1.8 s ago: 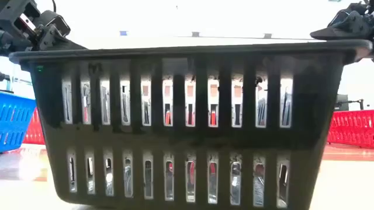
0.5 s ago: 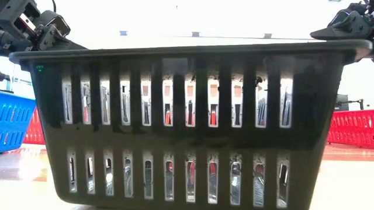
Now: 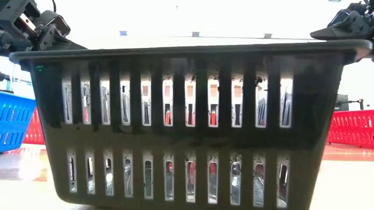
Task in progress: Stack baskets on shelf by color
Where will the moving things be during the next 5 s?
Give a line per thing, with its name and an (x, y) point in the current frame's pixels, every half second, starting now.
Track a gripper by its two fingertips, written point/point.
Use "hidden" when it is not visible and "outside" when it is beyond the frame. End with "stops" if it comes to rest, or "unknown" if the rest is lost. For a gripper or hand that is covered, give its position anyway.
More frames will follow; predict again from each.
red plastic basket: (88, 125) (88, 125) (88, 125) (88, 125) (88, 125) (88, 125) (88, 125) (88, 125) (88, 125) (91, 118) (97, 111)
robot's left gripper: (93, 58)/(89, 54) (93, 58)/(89, 54) (98, 64)/(97, 59) (103, 74)/(104, 63) (104, 42)/(105, 33) (122, 18)/(125, 8) (147, 41)/(152, 32) (156, 78)/(163, 71) (159, 101)/(167, 95) (161, 118)/(169, 112) (163, 123)/(167, 120)

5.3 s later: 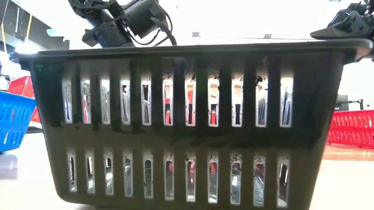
red plastic basket: (102, 108) (143, 99) (169, 68) (178, 54) (169, 61) hidden hidden hidden hidden hidden hidden
robot's left gripper: (169, 119)/(169, 119) (171, 108)/(171, 108) (180, 68)/(180, 68) (156, 51)/(156, 51) (147, 64)/(147, 64) (140, 71)/(140, 70) (139, 71)/(140, 71) (138, 71)/(141, 70) (138, 69)/(142, 67) (136, 58)/(139, 57) (139, 41)/(141, 39)
robot's right gripper: (311, 37)/(305, 46) (311, 37)/(305, 46) (311, 37)/(305, 46) (311, 37)/(305, 46) (311, 37)/(305, 46) (311, 37)/(305, 46) (311, 37)/(305, 46) (311, 37)/(305, 46) (309, 36)/(305, 47) (311, 13)/(305, 25) outside

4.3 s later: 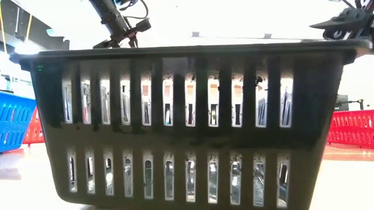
robot's left gripper: (137, 63)/(140, 62) (137, 49)/(139, 47) (143, 33)/(145, 31) (145, 31)/(146, 29) stops
robot's right gripper: (309, 27)/(304, 38) outside/(304, 5) (294, 6)/(293, 16) (292, 46)/(297, 55) (296, 78)/(305, 86) (299, 105)/(309, 111) (307, 125)/(319, 130) (303, 124)/(303, 125) (246, 71)/(246, 71) (224, 41)/(224, 41) (226, 34)/(226, 34)

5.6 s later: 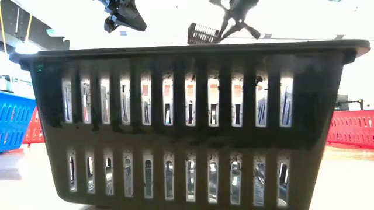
robot's left gripper: (145, 31)/(146, 28) (145, 31)/(146, 28) (145, 31)/(146, 29) (145, 32)/(146, 29) (145, 32)/(146, 29) (144, 32)/(147, 28) (136, 37)/(139, 28) (98, 38)/(102, 28) (65, 16)/(73, 2) outside/(12, 5) outside
robot's right gripper: (216, 43)/(216, 43) (214, 65)/(214, 65) (214, 73)/(214, 73) (214, 73)/(214, 73) (212, 72)/(215, 74) (214, 69)/(217, 71) (224, 54)/(227, 56) (228, 36)/(232, 38) (226, 30)/(229, 33) stops

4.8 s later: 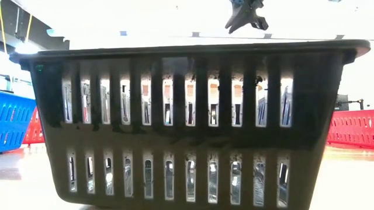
blue plastic basket: (13, 121) (13, 121) (13, 121) (14, 121) (13, 117) (46, 39) (98, 27) (154, 33) (186, 32) (198, 28) (203, 29)
robot's left gripper: outside outside outside outside outside outside (94, 28)/(94, 28) (143, 29)/(143, 29) (175, 29)/(175, 29) (186, 25)/(186, 25) (186, 27)/(188, 27)
robot's right gripper: (226, 29)/(228, 32) (226, 28)/(228, 32) (226, 28)/(228, 31) (225, 25)/(227, 29) (225, 23)/(227, 27) (225, 11)/(226, 15) (226, 6)/(227, 11) (224, 6)/(228, 17) (220, 9)/(225, 18) (218, 17)/(225, 25) (221, 24)/(222, 25)

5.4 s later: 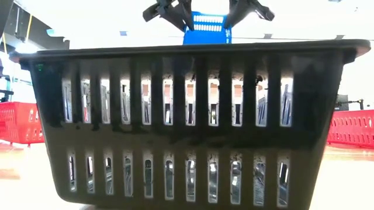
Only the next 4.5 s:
blue plastic basket: (207, 30) (211, 31) (214, 32) (216, 35) (225, 34) (235, 36) (237, 44) (233, 49) (232, 52) (234, 54)
robot's left gripper: (188, 33)/(193, 31) (188, 34)/(194, 31) (193, 24)/(198, 20) (182, 6)/(186, 1) outside (173, 8)/(178, 4) (172, 11)/(177, 7) (172, 12)/(175, 9) (170, 16)/(174, 13) (170, 16)/(173, 13)
robot's right gripper: (225, 28)/(225, 28) (225, 33)/(225, 33) (229, 36)/(229, 36) (232, 34)/(232, 34) (240, 32)/(240, 32) (247, 37)/(247, 37) (251, 46)/(251, 46) (245, 53)/(245, 53) (247, 54)/(247, 54) (249, 52)/(249, 52)

